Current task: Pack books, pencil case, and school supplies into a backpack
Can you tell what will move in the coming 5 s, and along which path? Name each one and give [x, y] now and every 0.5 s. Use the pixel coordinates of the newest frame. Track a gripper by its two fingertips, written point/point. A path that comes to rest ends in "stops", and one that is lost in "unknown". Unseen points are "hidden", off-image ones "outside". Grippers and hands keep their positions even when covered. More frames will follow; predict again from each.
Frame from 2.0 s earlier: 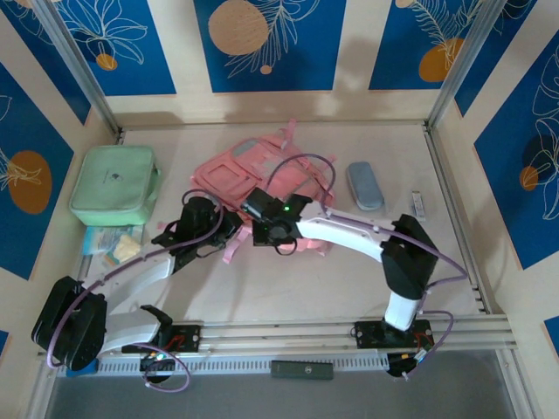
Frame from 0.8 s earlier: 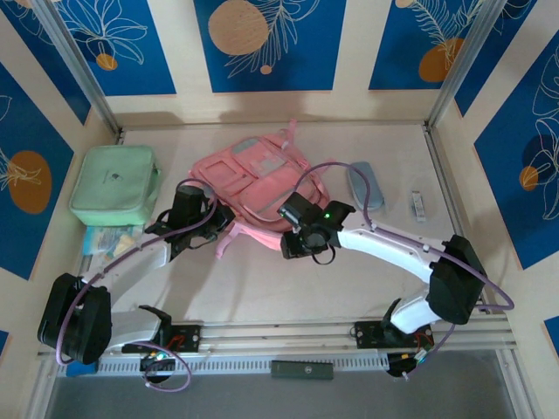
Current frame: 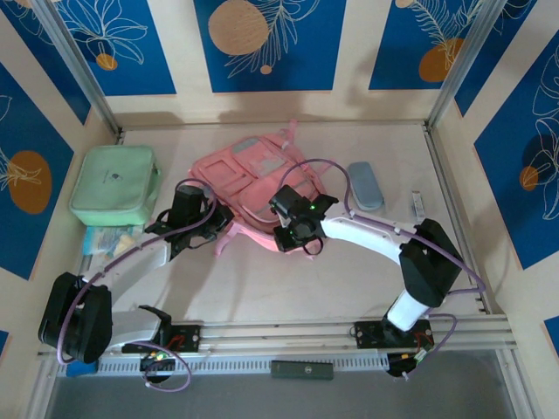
pink backpack: [261, 189] [263, 189] [277, 188] stops
left gripper: [233, 221]/[231, 223] [232, 217]/[231, 220] [239, 206]/[237, 210] [238, 211]/[227, 229] [256, 231]/[244, 252] [264, 235]/[257, 251] [263, 237]/[260, 246] [263, 237]/[260, 243] stops
right gripper: [275, 237]/[277, 240] [286, 239]/[288, 243] [278, 244]/[279, 248] [273, 243]/[274, 246] [271, 243]/[273, 246] [269, 242]/[271, 247] [265, 240]/[268, 248] [262, 237]/[267, 249] [261, 236]/[266, 249] [263, 236]/[266, 244] [265, 237]/[267, 243]

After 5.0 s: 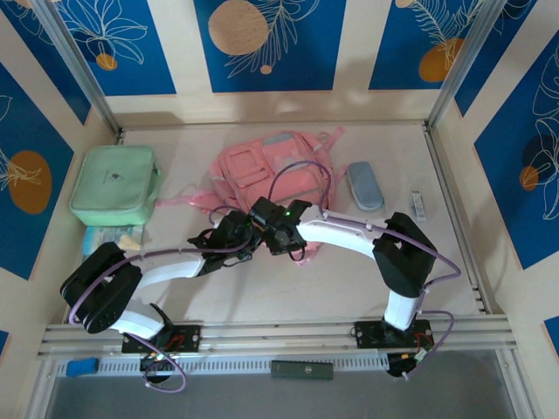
pink backpack: [274, 188] [274, 187] [274, 186] [274, 185] [274, 184] [270, 185] [259, 188] [254, 189] stops
left gripper: [263, 237]/[260, 241] [254, 226]/[247, 233] [244, 215]/[235, 225] [239, 209]/[228, 221] [254, 222]/[247, 230] [252, 230]/[249, 235] [228, 230]/[225, 233] [218, 232]/[216, 236] stops
right gripper: [265, 237]/[267, 243] [267, 236]/[269, 241] [268, 235]/[270, 240] [269, 234]/[271, 238] [266, 235]/[269, 239] [267, 233]/[269, 240] [272, 229]/[274, 238] [255, 238]/[262, 253] [246, 235]/[253, 249] [245, 237]/[250, 248] [244, 240]/[247, 247]

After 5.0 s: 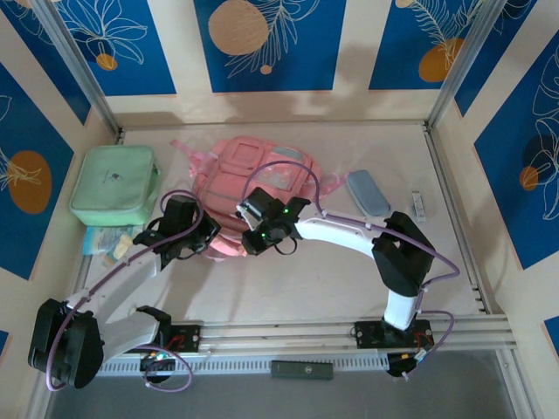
pink backpack: [253, 189] [253, 189] [251, 189] [248, 188] [247, 196] [247, 201] [247, 202] [246, 202] [245, 201] [245, 197] [247, 193]
left gripper: [218, 232]/[216, 236] [218, 232]/[216, 236] [212, 231]/[210, 235] [206, 227]/[204, 230] [198, 229]/[193, 237] [215, 223]/[203, 240] [239, 218]/[224, 237] [243, 222]/[230, 239] [239, 225]/[229, 237] [232, 213]/[224, 224] [242, 198]/[231, 215]
right gripper: [244, 240]/[247, 247] [252, 236]/[254, 241] [266, 234]/[269, 239] [292, 212]/[293, 217] [293, 218]/[295, 223] [293, 218]/[295, 229] [287, 205]/[299, 215] [281, 201]/[297, 209] [280, 201]/[292, 208] stops

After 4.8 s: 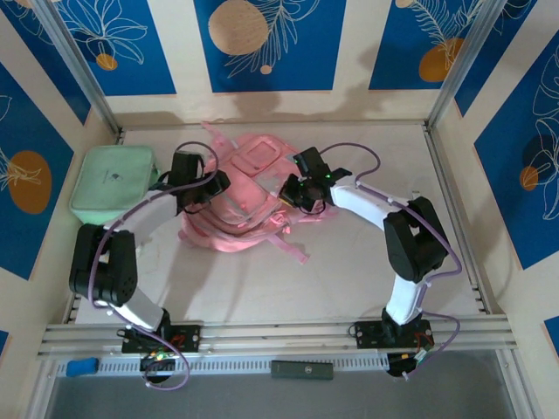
left gripper: [226, 183]/[215, 200] [266, 220]/[256, 237] [287, 214]/[280, 231] [288, 212]/[282, 226] [289, 211]/[284, 221] [289, 209]/[286, 216] [290, 205]/[286, 212] [290, 202]/[287, 208] [280, 206]/[275, 216] [260, 219]/[255, 229] [255, 225]/[251, 234]
right gripper: [279, 197]/[289, 205] [282, 199]/[293, 209] [285, 201]/[291, 209] [287, 198]/[292, 206] [289, 195]/[293, 202] [291, 192]/[294, 199] [290, 190]/[293, 197] [289, 188]/[293, 194] [285, 186]/[290, 193] [284, 180]/[289, 187] [285, 178]/[289, 184]

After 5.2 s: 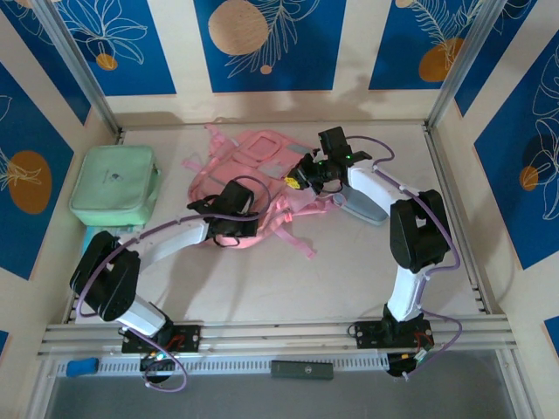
pink backpack: [254, 187] [249, 189] [250, 192] [253, 193] [260, 196] [261, 198] [257, 199] [257, 201] [264, 202] stops
left gripper: [256, 226]/[252, 234] [259, 224]/[257, 230] [265, 224]/[263, 230] [262, 227]/[260, 233] [256, 229]/[253, 235] [256, 229]/[254, 235] [252, 231]/[249, 237] [237, 234]/[235, 240] [229, 229]/[226, 238] [243, 225]/[239, 240] [274, 228]/[269, 244]
right gripper: [284, 179]/[288, 184] [281, 168]/[291, 178] [274, 194]/[287, 209] [279, 196]/[286, 204] [284, 189]/[296, 201] [268, 195]/[287, 213] [265, 203]/[277, 214] [278, 201]/[282, 205] [288, 201]/[294, 207] [313, 194]/[325, 207] [363, 177]/[379, 199]

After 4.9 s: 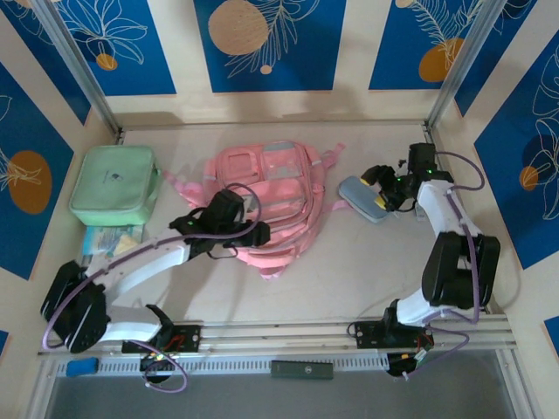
blue pencil case: [364, 200] [362, 202] [351, 212] [351, 214] [347, 211] [346, 208] [347, 206] [355, 201] stops
left gripper: [267, 229]/[262, 245] [293, 225]/[287, 242] [290, 226]/[284, 242] [288, 228]/[282, 244] [285, 227]/[279, 242] [281, 225]/[275, 241] [282, 224]/[274, 240] [283, 238]/[269, 248] [285, 236]/[272, 245] [283, 237]/[275, 242] [277, 226]/[270, 231]
right gripper: [361, 180]/[376, 202] [365, 174]/[382, 196] [347, 199]/[368, 218] [350, 206]/[370, 225] [348, 207]/[364, 222] [348, 206]/[360, 217] [351, 206]/[361, 216] [360, 203]/[368, 212] stops

